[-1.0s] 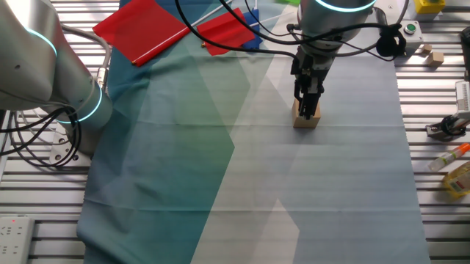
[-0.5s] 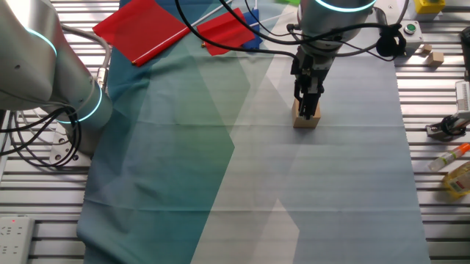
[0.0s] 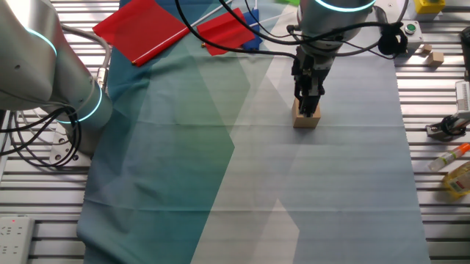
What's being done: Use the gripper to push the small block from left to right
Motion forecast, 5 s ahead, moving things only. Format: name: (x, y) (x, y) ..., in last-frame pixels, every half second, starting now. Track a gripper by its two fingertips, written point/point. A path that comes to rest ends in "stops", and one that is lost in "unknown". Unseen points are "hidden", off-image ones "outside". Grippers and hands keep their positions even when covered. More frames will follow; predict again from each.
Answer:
gripper: (298, 77)/(303, 113) (296, 89)/(303, 106) (299, 97)/(300, 99) (300, 97)/(300, 97) (301, 97)/(301, 97) (306, 100)/(306, 100) (316, 113)/(316, 113) (315, 121)/(315, 121) (311, 125)/(311, 125) (308, 126)/(308, 126) (307, 122)/(307, 122)

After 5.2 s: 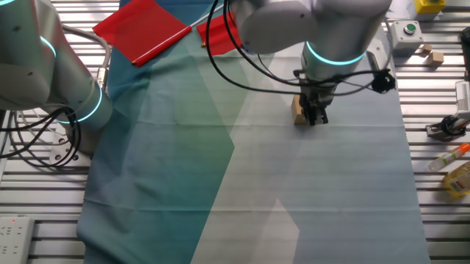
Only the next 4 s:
small wooden block: (305, 109) (304, 99) (302, 89) (302, 85) stops
gripper: (307, 118)/(307, 118) (307, 107)/(307, 107) (305, 96)/(305, 96) (304, 92)/(304, 92) (304, 92)/(304, 92) (307, 91)/(307, 91) (318, 80)/(318, 80) (317, 63)/(317, 63) (316, 62)/(316, 62)

